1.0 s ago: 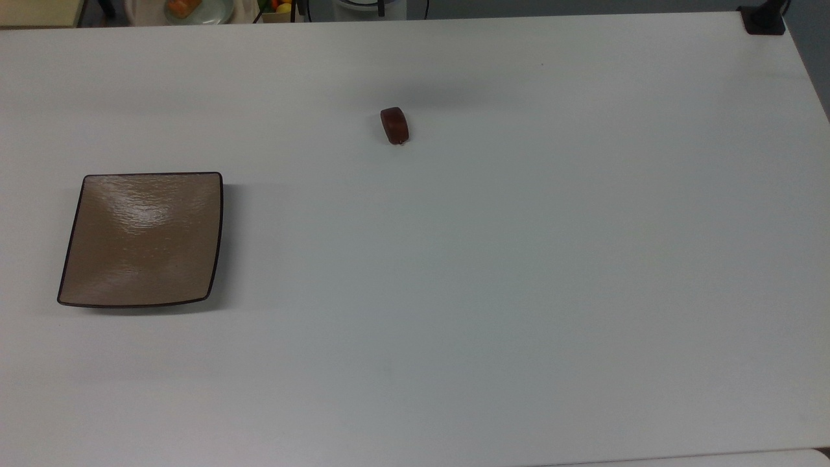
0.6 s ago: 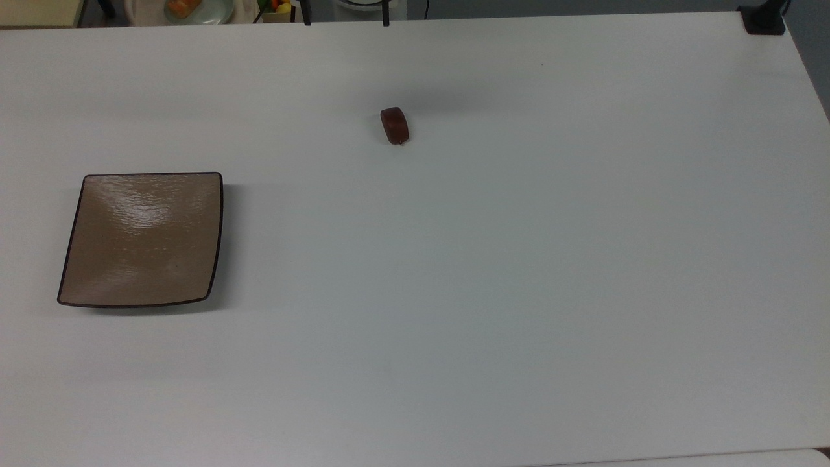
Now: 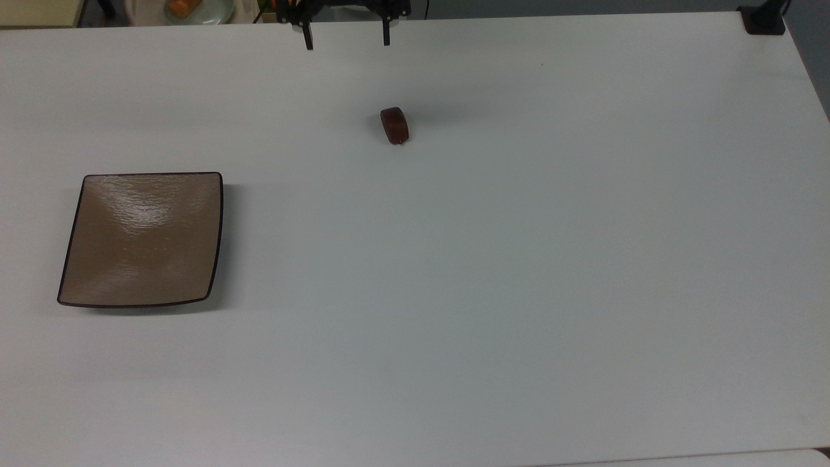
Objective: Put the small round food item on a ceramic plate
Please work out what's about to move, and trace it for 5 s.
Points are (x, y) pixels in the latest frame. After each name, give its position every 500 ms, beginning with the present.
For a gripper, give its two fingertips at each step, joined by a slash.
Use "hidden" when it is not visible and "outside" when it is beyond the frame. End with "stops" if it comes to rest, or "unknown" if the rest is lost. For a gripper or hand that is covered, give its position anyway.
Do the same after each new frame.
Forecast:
small round brown food item: (394, 126) (394, 126) (394, 126) (394, 126) (394, 126) (395, 125) (396, 124) (384, 106) (327, 68) (278, 64) (195, 110)
gripper: (313, 47)/(382, 41) (311, 68)/(374, 57) (310, 73)/(367, 63) (339, 95)/(393, 85) (367, 121)/(417, 111) (380, 135)/(421, 126) (394, 134)/(406, 131) (379, 111)/(390, 109) (322, 69)/(331, 68) (284, 66)/(294, 65) (194, 116)/(204, 116)

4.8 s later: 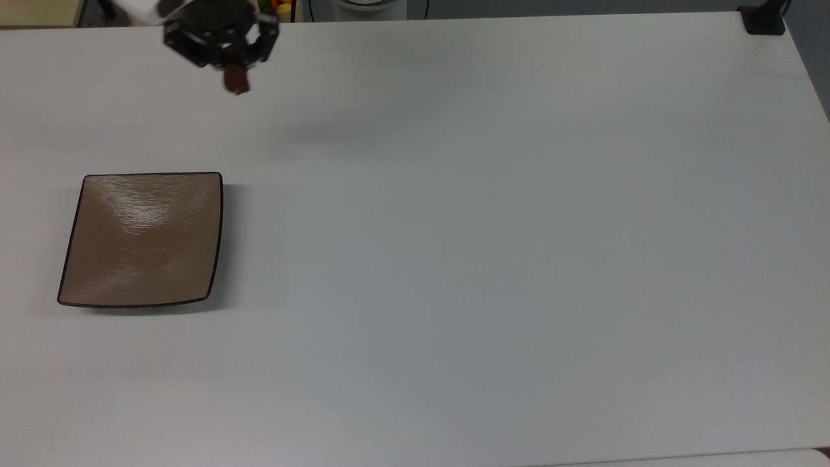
small round brown food item: (235, 75) (148, 152) (132, 210) (134, 233) (143, 240) stops
gripper: (235, 81)/(245, 81) (150, 159)/(160, 159) (130, 221)/(139, 222) (138, 241)/(149, 242) (115, 236)/(162, 239) (110, 234)/(171, 238) (100, 205)/(166, 210) (137, 43)/(212, 45) outside outside (282, 19)/(354, 14)

